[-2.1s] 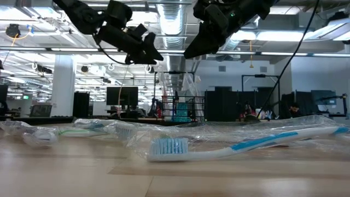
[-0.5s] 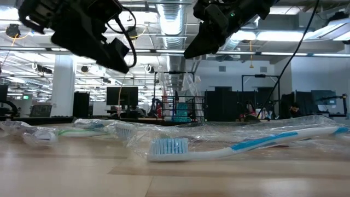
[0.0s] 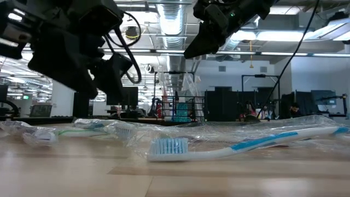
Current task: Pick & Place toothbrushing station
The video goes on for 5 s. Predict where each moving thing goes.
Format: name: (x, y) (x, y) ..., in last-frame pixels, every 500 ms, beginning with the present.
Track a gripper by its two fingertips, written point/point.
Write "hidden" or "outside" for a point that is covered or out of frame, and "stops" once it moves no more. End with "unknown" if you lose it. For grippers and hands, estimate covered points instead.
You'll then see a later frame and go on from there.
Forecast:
wrapped blue toothbrush: (104, 129) (104, 129) (104, 129) (104, 129) (102, 130) (102, 129) (107, 126) (121, 92) (139, 60) (149, 54) (162, 63)
robot's left gripper: (122, 100)/(98, 97) (127, 112)/(103, 113) (119, 119)/(102, 121) (122, 118)/(106, 121) (123, 127)/(109, 130) (121, 124)/(116, 125) (124, 124)/(124, 124) (144, 81)/(144, 81) (157, 40)/(157, 40) (160, 35)/(160, 35) (169, 49)/(169, 49)

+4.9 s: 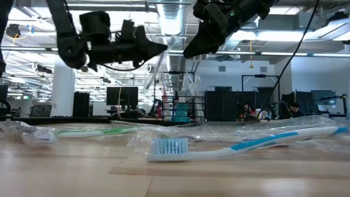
wrapped blue toothbrush: (161, 62) (166, 65) (171, 68) (173, 69) (175, 70) (175, 71) (175, 71) (175, 73) (175, 75) (175, 78) (176, 81)
robot's left gripper: (167, 48)/(167, 48) (169, 42)/(169, 42) (177, 52)/(177, 52) (176, 53)/(176, 53) (179, 56)/(179, 56) (180, 56)/(180, 56) (179, 56)/(180, 56) (178, 58)/(178, 57) (178, 59)/(179, 59) (179, 65)/(180, 65) (179, 65)/(180, 65)
robot's right gripper: (184, 54)/(185, 56) (185, 56)/(185, 58) (187, 62)/(188, 63) stops

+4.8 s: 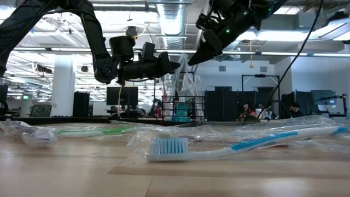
wrapped blue toothbrush: (176, 79) (178, 83) (178, 86) (178, 88) (178, 90) (177, 91) (176, 92) stops
robot's left gripper: (179, 65)/(180, 65) (179, 68)/(181, 67) (182, 67)/(184, 65) (181, 74)/(184, 74) (180, 72)/(183, 72) (180, 79)/(183, 78) (182, 79)/(182, 79) (180, 75)/(180, 75) (176, 78)/(176, 78) (176, 72)/(178, 71) (164, 48)/(165, 46)

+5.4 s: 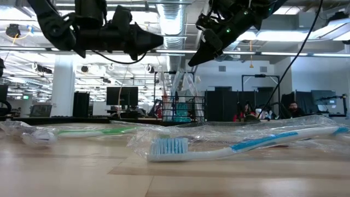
robot's left gripper: (163, 42)/(163, 39) (163, 47)/(163, 44) (161, 43)/(158, 39) (152, 95)/(150, 93) (151, 99)/(150, 97) (147, 111)/(146, 110) (146, 121)/(144, 120) (142, 127)/(140, 126) (157, 119)/(156, 118) (154, 135)/(152, 137) (153, 137)/(152, 138)

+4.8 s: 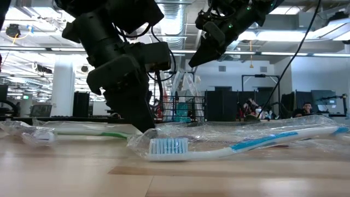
wrapped green toothbrush: (105, 133) (108, 130) (119, 116) (137, 85) (150, 64) (153, 57) (154, 56) (157, 66) (160, 68) (162, 70) (168, 74)
robot's left gripper: (154, 136)/(153, 137) (148, 140)/(147, 140) (147, 133)/(147, 133) (169, 77)/(169, 77) (172, 51)/(172, 51) (167, 38)/(167, 38) (165, 39)/(165, 39) (164, 53)/(164, 53) (166, 59)/(166, 59) (168, 54)/(168, 54) (172, 61)/(172, 61)

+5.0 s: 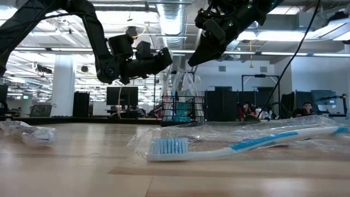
wrapped green toothbrush: (168, 74) (170, 76) (170, 76) (171, 77) (171, 77) (173, 79) (174, 79) (173, 78) (173, 79) (174, 85) (172, 92)
robot's left gripper: (172, 61)/(172, 61) (174, 61)/(174, 61) (173, 61)/(174, 61) (174, 61)/(174, 61) (175, 62)/(175, 62) (178, 65)/(178, 64) (179, 65)/(179, 65) (176, 61)/(177, 61) (177, 66)/(177, 65) (181, 74)/(181, 74) (170, 83)/(170, 83)

